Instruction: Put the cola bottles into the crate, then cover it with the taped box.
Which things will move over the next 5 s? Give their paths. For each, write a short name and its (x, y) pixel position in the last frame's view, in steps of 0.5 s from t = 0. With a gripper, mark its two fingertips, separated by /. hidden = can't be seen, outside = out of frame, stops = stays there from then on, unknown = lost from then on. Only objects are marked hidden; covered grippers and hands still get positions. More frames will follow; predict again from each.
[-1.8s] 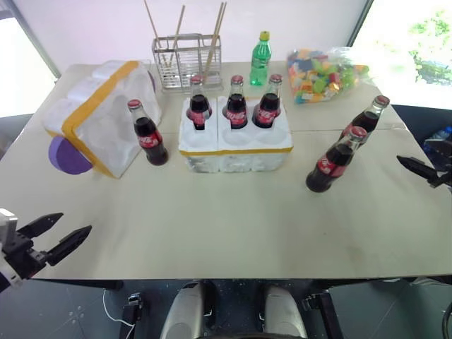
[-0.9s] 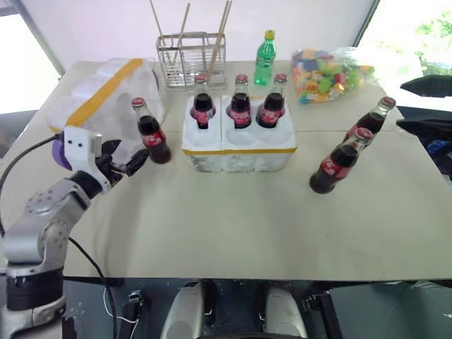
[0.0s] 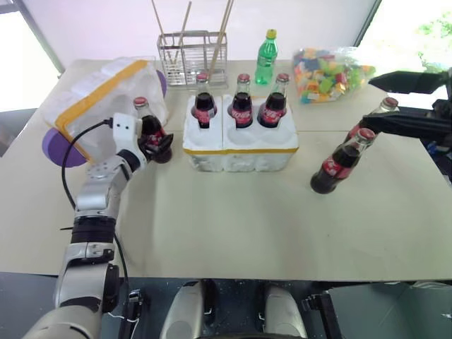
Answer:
glass cola bottle: (153, 132) (173, 113) (196, 98) (205, 119) (207, 130) (205, 130) (204, 130) (202, 130) (198, 130) (195, 130) (190, 131)
glass cola bottle: (341, 162) (342, 162) (343, 163) (344, 163) (344, 164) (344, 164) (343, 161) (342, 157) (341, 141) (298, 117) (241, 108)
glass cola bottle: (367, 131) (367, 130) (368, 130) (369, 131) (370, 132) (369, 133) (368, 132) (366, 132) (362, 129) (358, 127) (352, 126)
white foam box with yellow tape: (105, 112) (103, 110) (103, 108) (106, 107) (107, 108) (107, 108) (105, 108) (104, 108) (99, 110) (93, 112) (88, 114)
left gripper: (143, 130)/(173, 135) (169, 113)/(196, 120) (195, 101)/(220, 111) (200, 112)/(224, 126) (188, 113)/(206, 135) (191, 135)/(198, 166) (219, 157)/(225, 189) (221, 150)/(228, 181) (220, 148)/(228, 179) (207, 142)/(218, 172) (193, 136)/(207, 165)
right gripper: (362, 118)/(368, 82) (358, 123)/(367, 89) (356, 130)/(367, 97) (357, 134)/(370, 102) (372, 144)/(396, 123) (379, 167)/(414, 159) (335, 176)/(366, 167) (322, 166)/(351, 162) (313, 142)/(339, 136) (268, 119)/(292, 113) (216, 115)/(240, 108)

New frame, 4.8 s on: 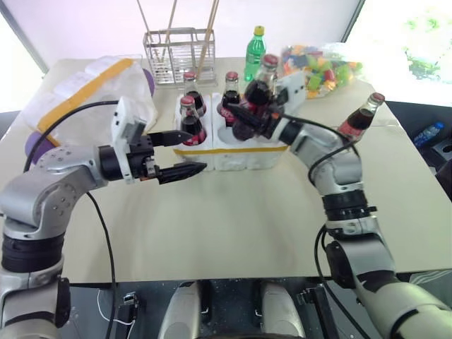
glass cola bottle: (255, 100) (228, 119) (236, 127) (240, 127) (237, 129) (239, 128) (235, 128) stops
glass cola bottle: (355, 126) (351, 126) (356, 127) (359, 129) (359, 129) (350, 115) (328, 82) (293, 85) (281, 96) (270, 116) (270, 127)
left gripper: (194, 136)/(207, 165) (193, 134)/(208, 163) (203, 133)/(216, 163) (221, 136)/(232, 167) (232, 134)/(242, 167) (235, 134)/(246, 168) (228, 134)/(241, 167) (223, 133)/(237, 164) (221, 130)/(235, 161) (218, 130)/(233, 160) (203, 131)/(219, 160)
right gripper: (227, 106)/(250, 100) (206, 124)/(232, 115) (231, 126)/(262, 114) (320, 129)/(352, 121) (335, 131)/(362, 126) (329, 117)/(353, 114) (301, 87)/(325, 82) (268, 95)/(293, 88) (259, 107)/(284, 98) (251, 125)/(276, 115) (260, 127)/(287, 107)

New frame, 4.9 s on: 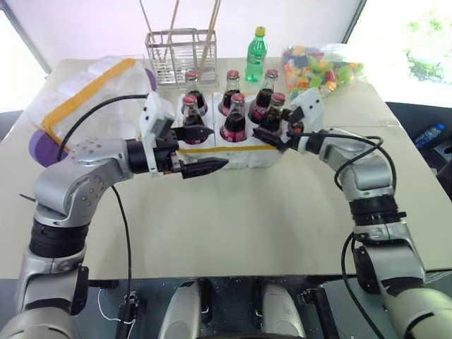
white foam box with yellow tape: (93, 112) (91, 113) (84, 113) (81, 113) (85, 112) (79, 103) (117, 4) (225, 39) (219, 14) (229, 72) (233, 88)
left gripper: (214, 131)/(229, 161) (159, 128)/(179, 158) (84, 128)/(110, 156) (11, 130)/(40, 153) (37, 139)/(53, 153) (30, 136)/(44, 146) (69, 51)/(80, 62) (149, 52)/(153, 69) (129, 25)/(134, 42) (145, 60)/(146, 75) (157, 72)/(157, 87)
right gripper: (252, 130)/(281, 111) (293, 113)/(313, 90) (289, 101)/(306, 72) (285, 94)/(297, 59) (292, 95)/(307, 59) (295, 95)/(310, 61) (301, 107)/(312, 71) (310, 102)/(326, 67) (310, 105)/(327, 74) stops

